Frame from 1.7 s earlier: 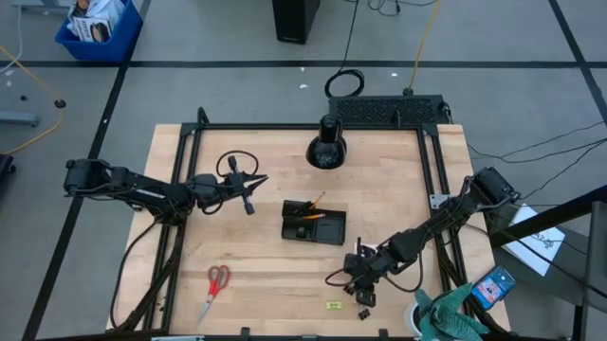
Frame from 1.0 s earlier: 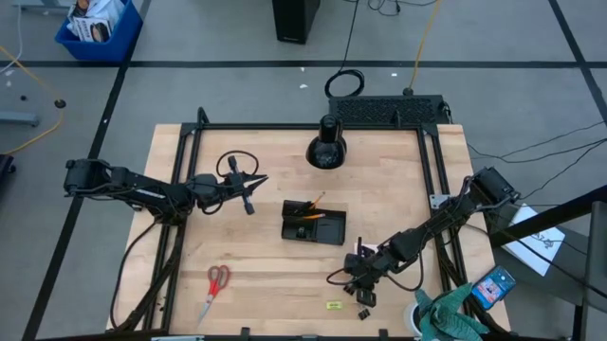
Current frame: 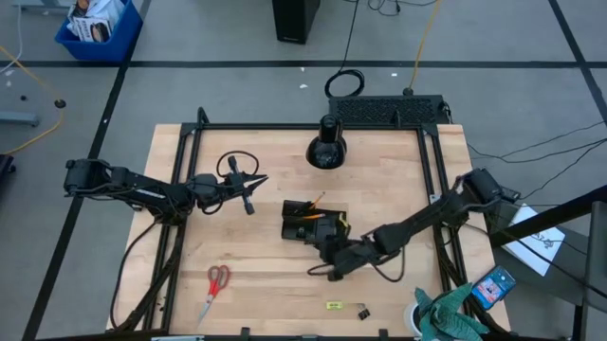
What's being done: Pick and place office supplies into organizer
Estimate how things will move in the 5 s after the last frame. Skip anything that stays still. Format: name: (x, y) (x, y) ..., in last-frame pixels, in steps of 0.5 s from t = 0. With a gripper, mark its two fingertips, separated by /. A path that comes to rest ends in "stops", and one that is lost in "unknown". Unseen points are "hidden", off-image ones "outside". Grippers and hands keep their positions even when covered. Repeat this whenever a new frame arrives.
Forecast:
robot's right gripper: (313, 245)/(313, 245) (303, 234)/(303, 234) (301, 225)/(301, 225) (302, 230)/(302, 230) (307, 235)/(307, 235) (310, 236)/(310, 236) (314, 230)/(314, 230) (315, 233)/(315, 233) (316, 237)/(316, 237) (318, 232)/(318, 232) (318, 234)/(318, 232)

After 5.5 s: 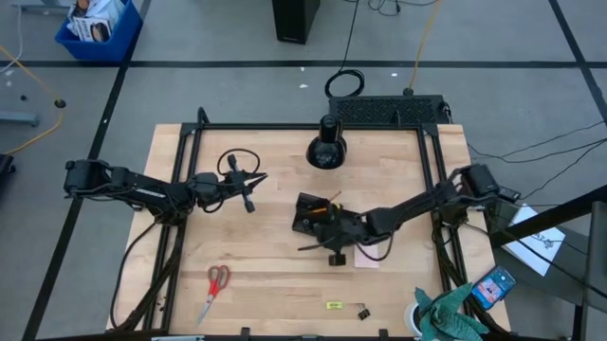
robot's left gripper: (268, 174)/(268, 176) (271, 180)/(272, 182) (293, 180)/(293, 181) (304, 189)/(304, 191) (304, 199)/(304, 201) (301, 205)/(301, 207) (300, 199)/(301, 200) (300, 190)/(300, 192) (301, 183)/(301, 185) (289, 175)/(289, 177) (283, 187)/(283, 189)
robot's right gripper: (317, 236)/(317, 233) (322, 219)/(322, 219) (331, 247)/(331, 247) (344, 247)/(344, 247) (344, 240)/(344, 240) (346, 232)/(346, 232) (343, 234)/(343, 234) (342, 237)/(342, 237) (340, 243)/(340, 243) (344, 223)/(344, 223) (349, 195)/(349, 195)

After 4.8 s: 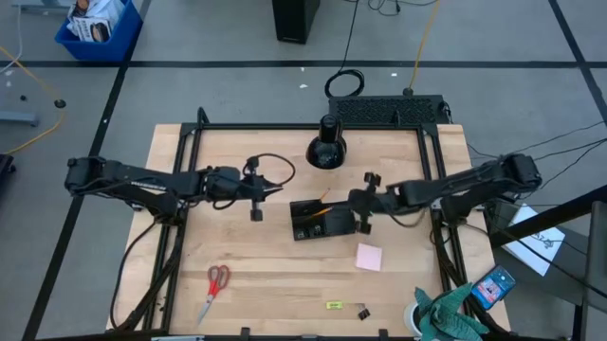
robot's right gripper: (349, 201)/(349, 201) (347, 195)/(347, 195) (346, 201)/(346, 201) (347, 200)/(347, 200) (355, 190)/(356, 186) (362, 258)/(359, 247) (363, 305)/(358, 293) (365, 317)/(360, 306) (365, 317)/(360, 307) (365, 318)/(361, 310) (364, 315)/(364, 315)

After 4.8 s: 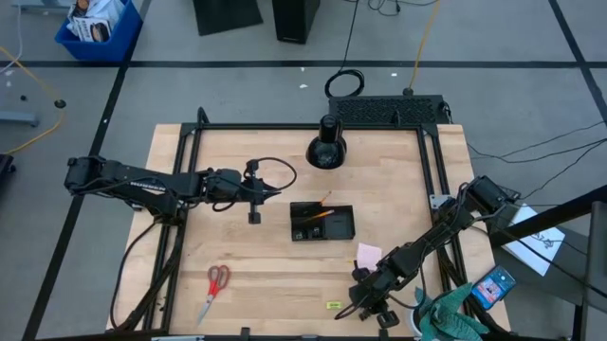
black binder clip: (363, 313) (361, 313) (328, 270) (320, 250) (313, 230) (311, 228) stops
robot's right gripper: (365, 317)/(363, 313) (362, 314)/(362, 314) (335, 272)/(334, 272) (315, 244)/(315, 244) (313, 230)/(313, 230) (314, 232)/(314, 232) (313, 231)/(313, 231) (313, 238)/(313, 233) (331, 289)/(328, 280) (329, 316)/(327, 304) (334, 315)/(333, 297)

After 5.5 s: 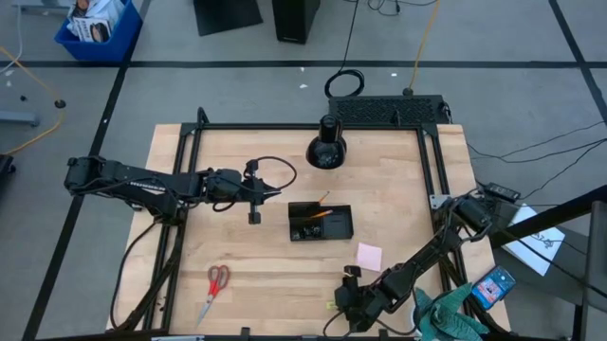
yellow-green eraser: (334, 305) (334, 303) (329, 296) (323, 288) (310, 267) (303, 233) stops
robot's right gripper: (339, 310)/(338, 294) (339, 310)/(339, 298) (336, 308)/(335, 301) (328, 300)/(328, 296) (311, 266)/(311, 262) (305, 232)/(305, 228) (309, 230)/(309, 225) (308, 232)/(309, 223) (310, 234)/(310, 225) (333, 220)/(333, 219) (346, 201)/(346, 201)

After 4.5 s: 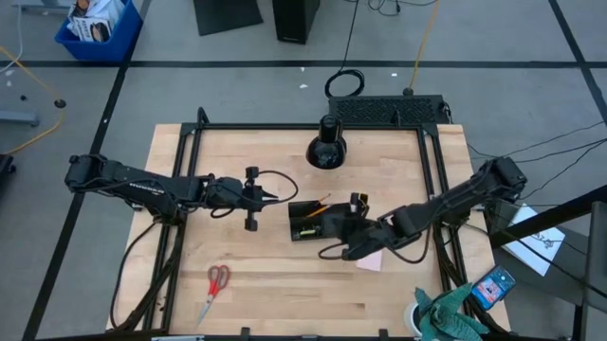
pink sticky note pad: (369, 258) (369, 258) (369, 258) (369, 258) (369, 258) (369, 258) (369, 258) (365, 269) (362, 277) stops
robot's left gripper: (279, 197)/(279, 199) (280, 197)/(280, 199) (280, 197)/(280, 199) (280, 197)/(280, 199) (280, 197)/(280, 199) (280, 197)/(280, 199) (280, 197)/(280, 199) (280, 197)/(280, 199) (280, 203)/(280, 205) (281, 209)/(280, 212) (280, 210)/(280, 212)
robot's right gripper: (333, 220)/(333, 219) (346, 201)/(346, 201) (344, 197)/(344, 197) (344, 201)/(344, 201) (349, 191)/(349, 190) (367, 212)/(367, 212) (374, 229)/(374, 229) (369, 248)/(369, 248) (360, 268)/(360, 268) (360, 260)/(360, 260) (365, 252)/(365, 252)

